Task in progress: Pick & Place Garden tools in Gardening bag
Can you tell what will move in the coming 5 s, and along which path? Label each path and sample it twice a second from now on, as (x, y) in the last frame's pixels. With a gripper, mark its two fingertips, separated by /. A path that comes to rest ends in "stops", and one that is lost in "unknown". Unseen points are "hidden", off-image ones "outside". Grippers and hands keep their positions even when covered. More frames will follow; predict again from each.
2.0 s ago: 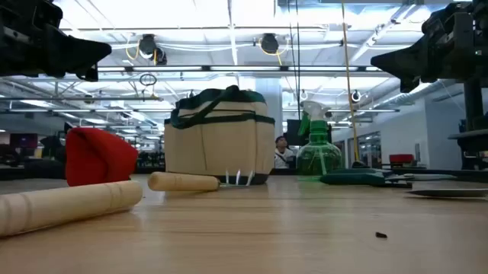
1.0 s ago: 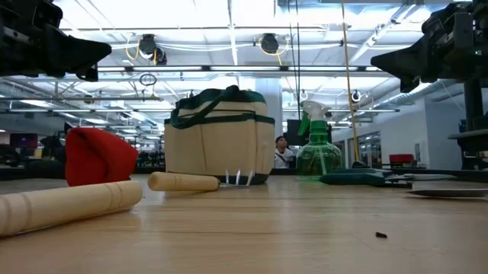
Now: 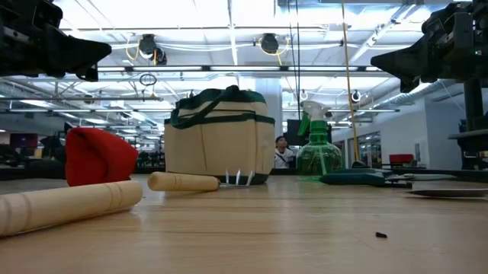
robot's left gripper: (110, 49)/(108, 48) (110, 49)/(108, 48) (110, 49)/(108, 48) (110, 49)/(108, 48) (110, 49)/(108, 48) (110, 49)/(108, 48) (110, 49)/(108, 48) (106, 18)/(104, 17) (108, 13)/(106, 12) (120, 24)/(120, 23) (150, 24)/(149, 22)
robot's right gripper: (373, 74)/(373, 74) (373, 74)/(373, 74) (373, 74)/(373, 74) (373, 74)/(373, 74) (373, 74)/(373, 74) (373, 74)/(373, 74) (373, 74)/(373, 74) (373, 72)/(373, 72) (373, 70)/(373, 70) (379, 21)/(378, 23) (372, 19)/(366, 30)

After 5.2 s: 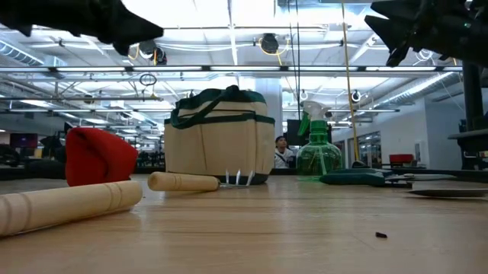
wooden-handled hand rake: (197, 181) (197, 181) (197, 181) (197, 181) (197, 181) (197, 181) (195, 182) (194, 182) (201, 131) (209, 51) (216, 37)
robot's left gripper: (165, 33)/(164, 31) (187, 53)/(182, 36) (191, 106)/(188, 85) (201, 162)/(203, 147) (222, 165)/(226, 149) (215, 164)/(222, 156) (202, 172)/(209, 167) (201, 192)/(208, 191) (207, 167)/(209, 164) (218, 42)/(219, 36) (219, 44)/(220, 43)
robot's right gripper: (370, 21)/(365, 31) (367, 27)/(362, 36) (362, 39)/(358, 48) (361, 42)/(357, 52) stops

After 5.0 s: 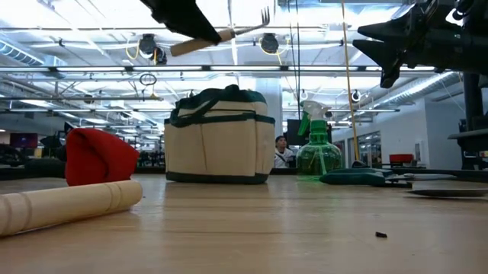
wooden-handled hand rake: (216, 37) (210, 78) hidden hidden hidden hidden hidden hidden hidden hidden hidden
robot's left gripper: (219, 44)/(220, 43) (212, 80)/(210, 82) (223, 103)/(220, 105) (222, 120)/(218, 121) (225, 132)/(218, 136) (223, 77)/(218, 79) (213, 46)/(211, 48) (205, 26)/(204, 24) stops
robot's right gripper: (360, 45)/(356, 55) (360, 45)/(356, 55) (360, 46)/(356, 56) (359, 47)/(355, 56) (358, 50)/(354, 59) (358, 56)/(354, 64) (343, 31)/(336, 41) (361, 46)/(351, 58) outside/(483, 128) outside outside

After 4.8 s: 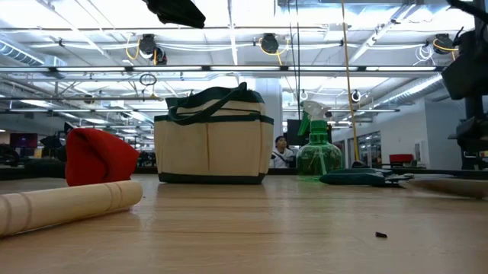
wooden-handled trowel: (454, 186) (459, 193) (418, 115) (327, 49) (272, 14) (234, 46) hidden hidden hidden hidden hidden
beige and green gardening bag: (214, 137) (214, 137) (214, 137) (214, 137) (214, 137) (214, 137) (217, 137) (227, 131) (226, 132) (220, 135) (218, 137)
robot's left gripper: (203, 26)/(204, 21) (203, 26)/(204, 21) (202, 28)/(203, 22) (201, 30)/(200, 25) (200, 31)/(199, 25) (186, 57)/(182, 52) (186, 58)/(181, 53) (187, 58)/(182, 53) (187, 58)/(182, 53) (187, 57)/(183, 52) (184, 43)/(168, 33)
robot's right gripper: outside outside (486, 138)/(471, 143) (337, 61)/(331, 67) outside/(260, 1) (227, 43)/(228, 44) (238, 109)/(239, 110) (249, 129)/(250, 129) (244, 123)/(247, 124) (243, 84)/(245, 88) (257, 54)/(256, 60)

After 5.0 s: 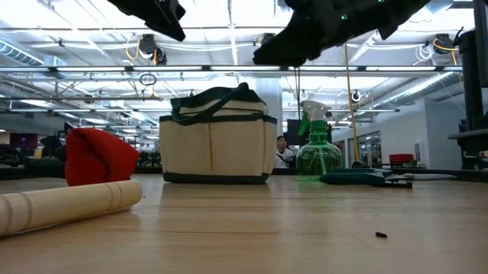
wooden-handled trowel: (61, 206) (61, 206) (61, 206) (61, 206) (60, 207) (53, 217) (114, 190) (222, 114) (226, 90) hidden hidden
robot's left gripper: (184, 43)/(168, 33) (176, 62)/(136, 56) (121, 131)/(33, 139) (144, 154)/(65, 169) (127, 164)/(47, 182) (120, 214)/(53, 232) (122, 212)/(96, 218) (200, 69)/(190, 70) (206, 65)/(202, 68) (190, 98)/(187, 101) (209, 104)/(206, 107)
robot's right gripper: (257, 54)/(256, 60) (270, 49)/(265, 56) (283, 35)/(274, 43) (284, 37)/(274, 44) (284, 37)/(274, 44) (285, 38)/(274, 44) (284, 37)/(274, 44) (288, 46)/(278, 51) (297, 66)/(286, 70) (298, 66)/(286, 70) (299, 73)/(288, 76)

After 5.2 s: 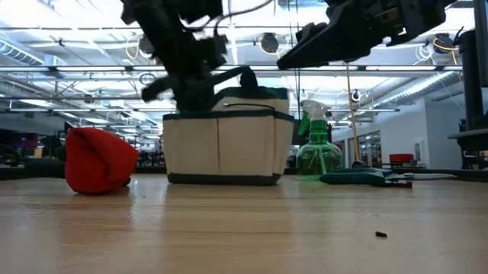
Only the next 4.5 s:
beige and green gardening bag: (227, 137) (223, 137) (219, 136) stops
robot's left gripper: (216, 118)/(212, 121) (214, 122)/(207, 127) (219, 116)/(207, 126) (221, 65)/(212, 75) (221, 56)/(215, 65) (227, 48)/(222, 56) stops
robot's right gripper: (292, 61)/(282, 65) (294, 65)/(284, 68) (317, 79)/(302, 87) (394, 89)/(371, 111) outside outside outside outside outside outside

